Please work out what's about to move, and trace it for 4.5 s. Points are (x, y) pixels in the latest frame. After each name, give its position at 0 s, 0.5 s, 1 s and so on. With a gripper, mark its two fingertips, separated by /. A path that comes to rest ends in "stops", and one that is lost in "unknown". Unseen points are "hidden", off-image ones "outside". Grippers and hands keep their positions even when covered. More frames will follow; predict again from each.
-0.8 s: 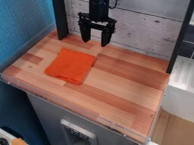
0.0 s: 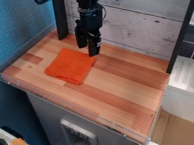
orange folded cloth: (71, 66) (71, 66) (71, 66) (71, 66) (71, 66) (70, 67) (76, 72) (83, 78) (88, 84) (90, 86)
black robot gripper: (82, 48)/(93, 56) (76, 45)/(81, 54) (69, 41)/(71, 49) (68, 44)/(70, 52) (68, 50)/(69, 58) (69, 59)/(70, 64) (75, 69)/(76, 70) (79, 76)/(81, 76) (82, 83)/(84, 83) (85, 84)/(87, 84)

